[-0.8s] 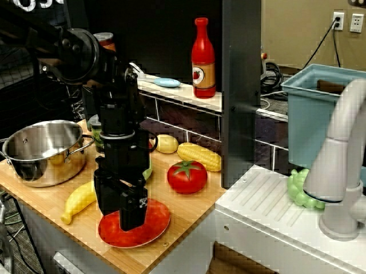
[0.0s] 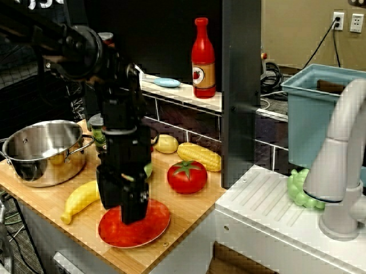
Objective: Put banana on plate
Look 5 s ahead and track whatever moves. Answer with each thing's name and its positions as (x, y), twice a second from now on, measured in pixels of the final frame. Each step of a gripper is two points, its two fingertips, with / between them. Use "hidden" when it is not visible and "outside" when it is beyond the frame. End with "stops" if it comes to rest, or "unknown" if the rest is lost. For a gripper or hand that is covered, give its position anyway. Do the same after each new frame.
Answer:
yellow banana: (88, 196) (88, 196) (88, 196) (88, 196) (88, 196) (89, 198) (89, 198) (87, 193) (83, 179) (73, 192) (68, 231)
black robot gripper: (110, 205)/(134, 220) (90, 175)/(112, 186) (76, 156)/(94, 164) (77, 166)/(94, 175) (78, 180)/(94, 191) (80, 190)/(96, 203) (81, 194)/(98, 208) (80, 189)/(95, 203) (77, 174)/(92, 187) (68, 187)/(83, 202) (63, 225)/(78, 244)

